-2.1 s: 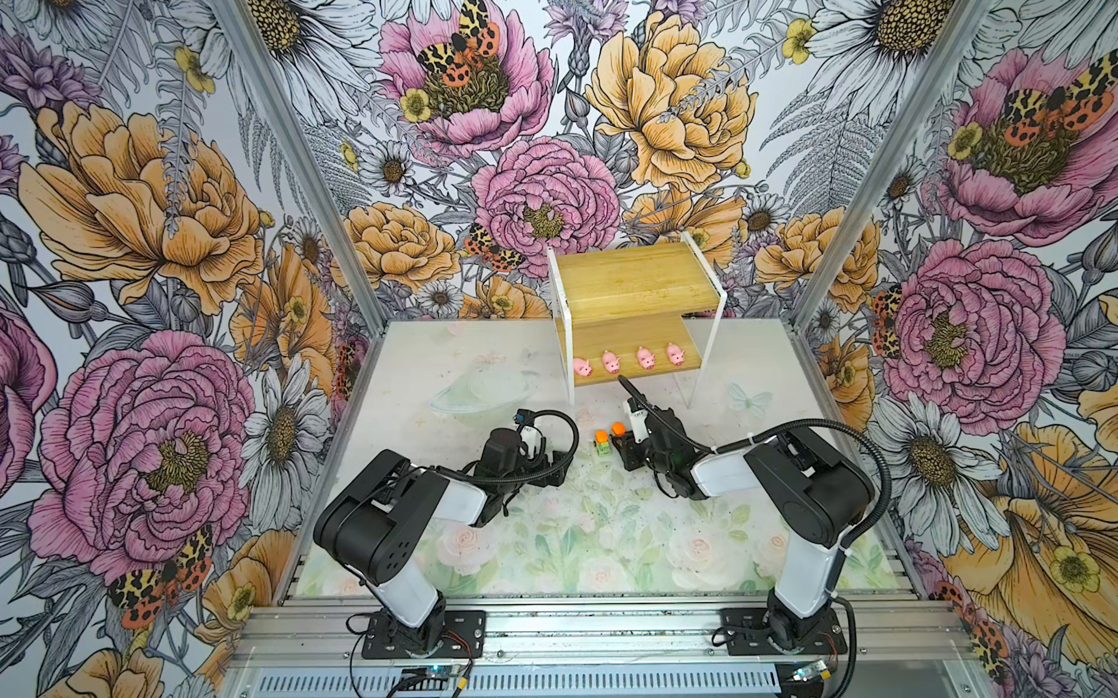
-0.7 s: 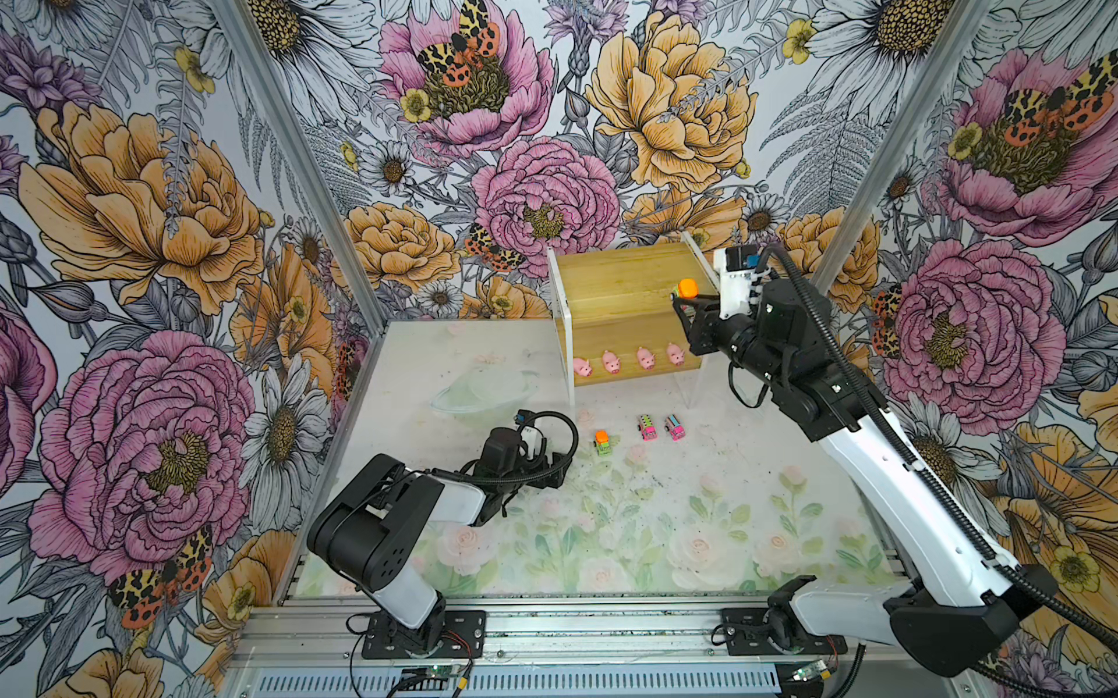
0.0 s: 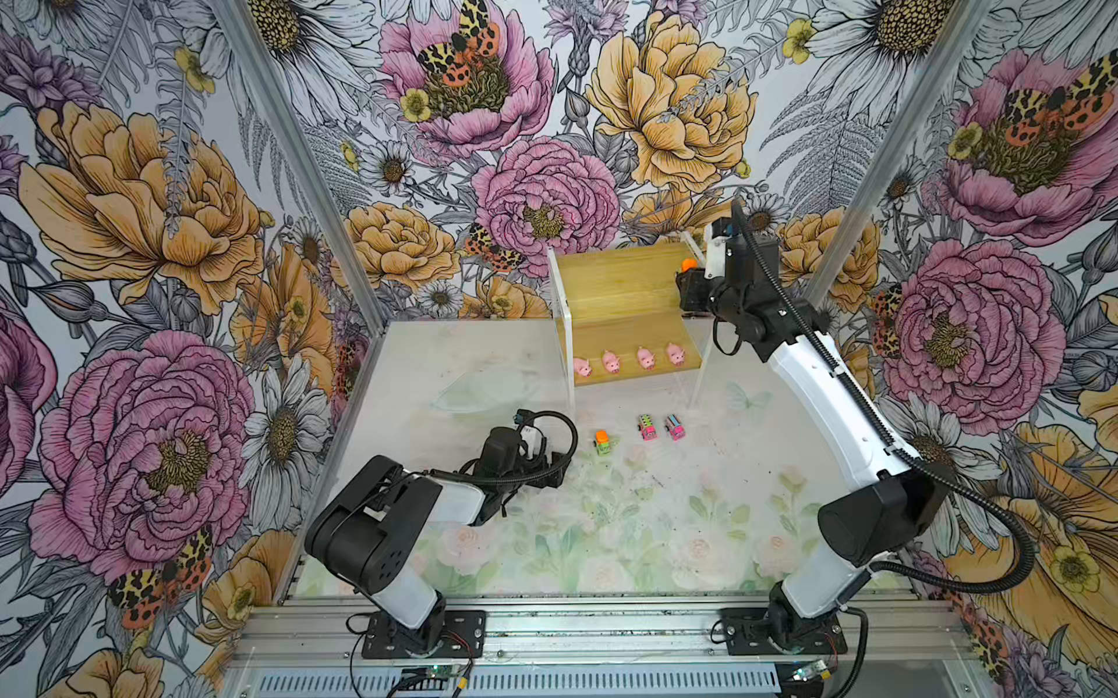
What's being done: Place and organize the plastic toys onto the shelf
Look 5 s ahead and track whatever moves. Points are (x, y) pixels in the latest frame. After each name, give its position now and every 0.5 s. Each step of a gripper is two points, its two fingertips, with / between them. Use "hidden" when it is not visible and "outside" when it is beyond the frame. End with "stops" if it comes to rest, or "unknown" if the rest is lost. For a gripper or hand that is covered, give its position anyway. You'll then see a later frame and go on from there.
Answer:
green and orange toy truck: (601, 441) (601, 441) (601, 441) (601, 441) (601, 441) (601, 441) (601, 441) (601, 441) (603, 440) (624, 344) (667, 263)
right gripper: (680, 276)/(702, 272) (673, 279)/(692, 276) (667, 281)/(695, 276) (650, 321)/(681, 314) (622, 464)/(645, 454) (607, 455)/(630, 446) (592, 445)/(615, 438) (592, 443)/(610, 438) (594, 441)/(611, 436) (611, 347)/(634, 344) (655, 265)/(678, 262)

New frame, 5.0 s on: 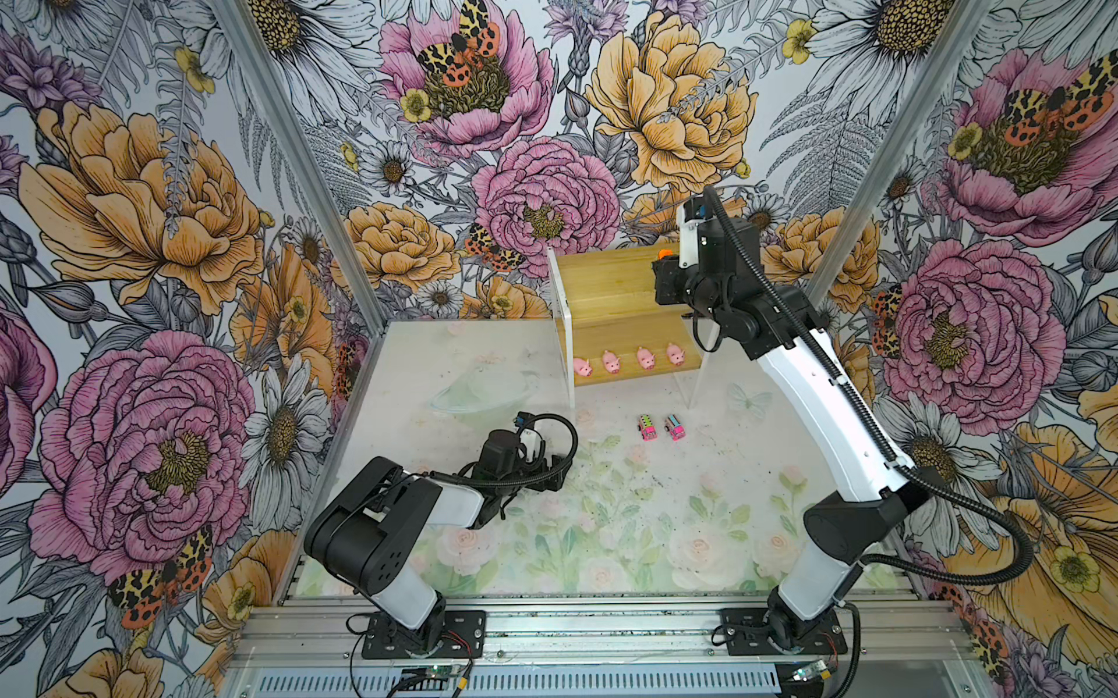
green and orange toy truck: (667, 263) hidden hidden hidden (648, 281) stops
right gripper: (655, 265)/(678, 262) (645, 271)/(667, 268) (640, 277)/(660, 274) (635, 280)/(661, 276) (639, 283)/(667, 277) (662, 391)/(690, 386) (646, 448)/(671, 443) (641, 437)/(665, 433) (636, 433)/(659, 428) (636, 432)/(655, 428) (634, 428)/(651, 424)

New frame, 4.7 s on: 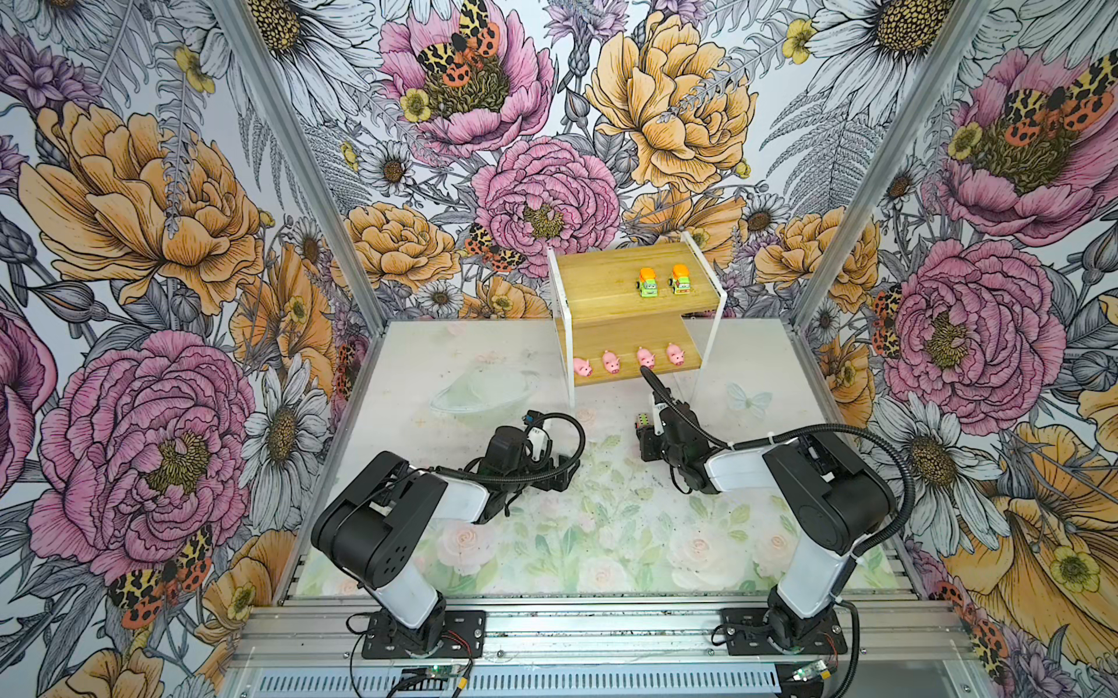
pink and green toy truck: (645, 426) (639, 419) (647, 340) (630, 276) (619, 274) (625, 276) (622, 280) stops
right gripper: (638, 431)/(653, 428) (632, 425)/(649, 422) (639, 350)/(659, 347) (621, 288)/(641, 285) (610, 285)/(630, 282) (616, 285)/(635, 282) (613, 289)/(634, 285) (609, 293)/(634, 287) (608, 300)/(634, 295) (657, 351)/(684, 347) (668, 386)/(695, 382)

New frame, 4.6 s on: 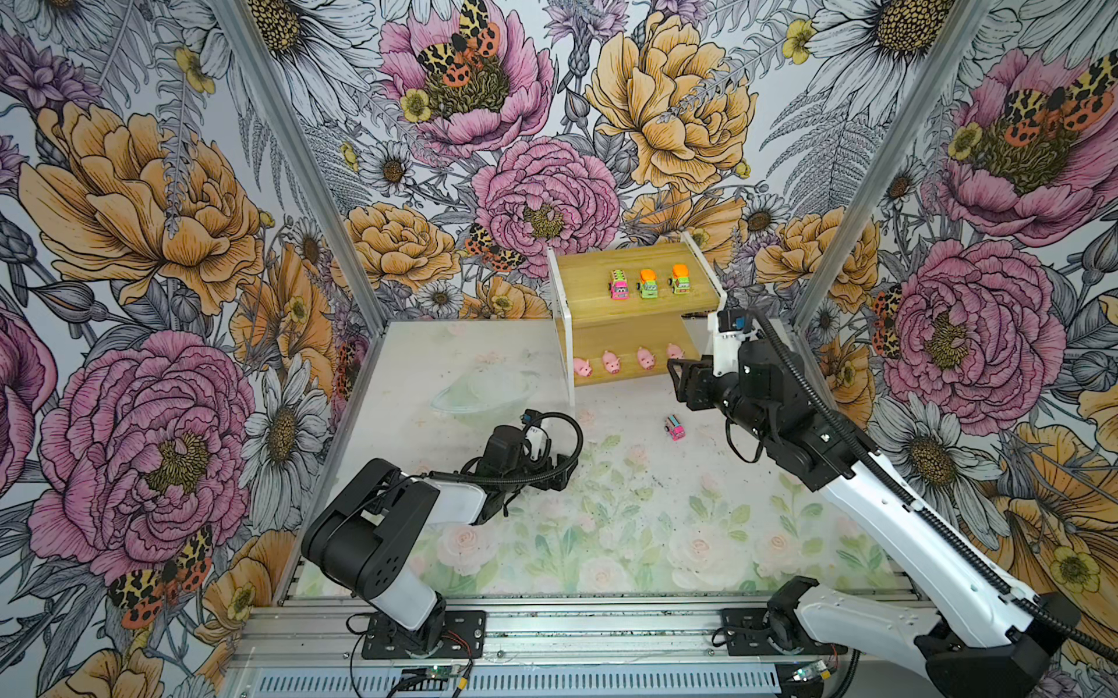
right gripper: (669, 363)/(697, 359) (668, 391)/(694, 388) (668, 420)/(691, 416) (667, 431)/(689, 427) (666, 431)/(687, 426) (666, 435)/(685, 429) (656, 440)/(681, 435) (662, 445)/(688, 440) (662, 435)/(685, 430) (656, 426)/(675, 422) (650, 426)/(669, 421)

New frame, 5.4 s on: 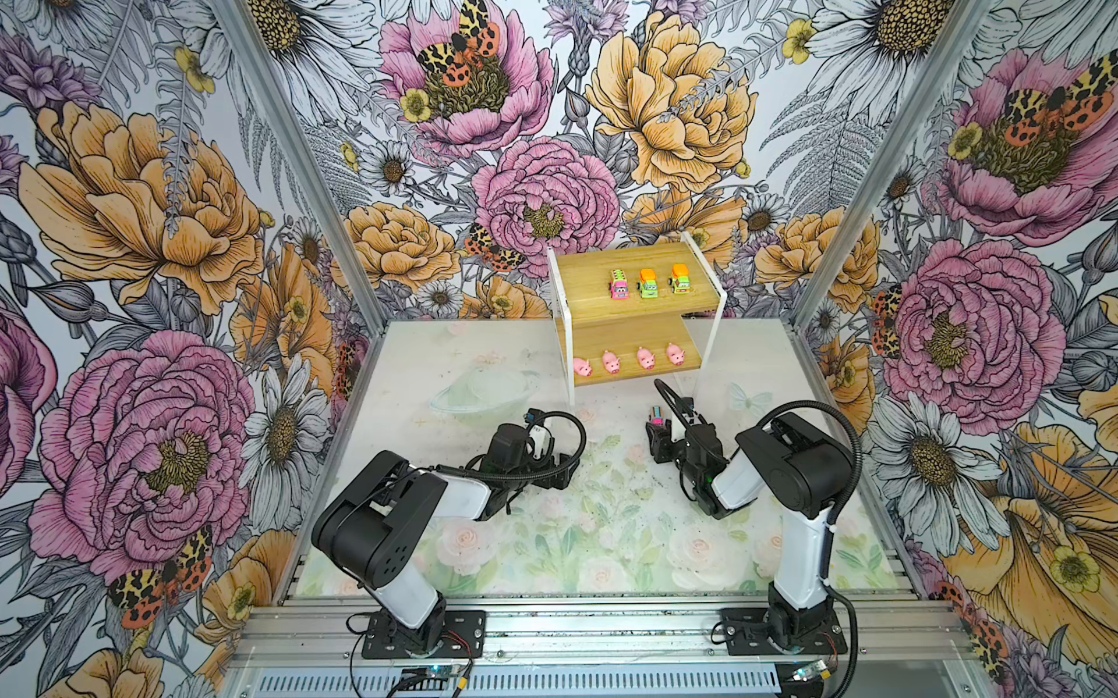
pink and blue toy truck: (657, 419) (659, 417) (660, 419) (652, 389) (634, 344) (607, 299) (596, 281) (592, 284) stops
right gripper: (648, 426)/(669, 421) (653, 422)/(669, 419) (655, 428)/(673, 422) (646, 400)/(664, 394) (629, 358)/(650, 351) (600, 312)/(621, 306) (589, 292)/(609, 288) (583, 295)/(603, 291) stops

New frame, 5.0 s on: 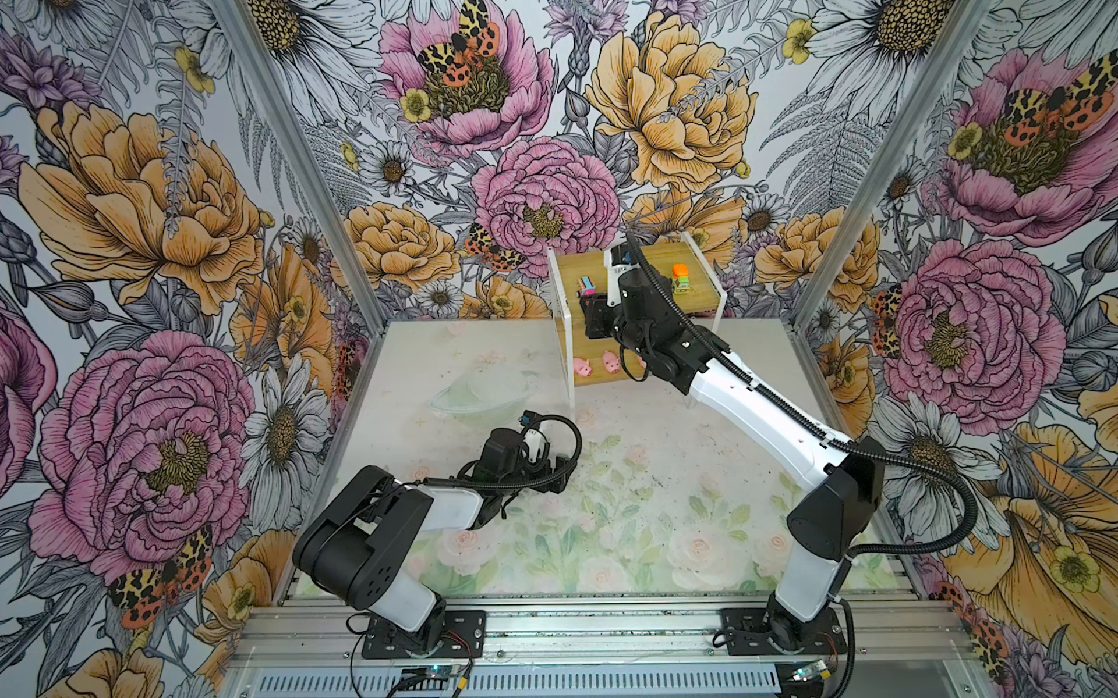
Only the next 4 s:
left gripper: (570, 459)/(564, 482) (570, 459)/(564, 482) (568, 457)/(563, 480) (540, 417)/(535, 445) (480, 402)/(483, 435) (470, 408)/(468, 440) stops
right gripper: (580, 297)/(599, 293) (575, 298)/(603, 293) (614, 326)/(646, 321) (715, 389)/(740, 391) (730, 408)/(752, 415) (723, 407)/(748, 415) stops

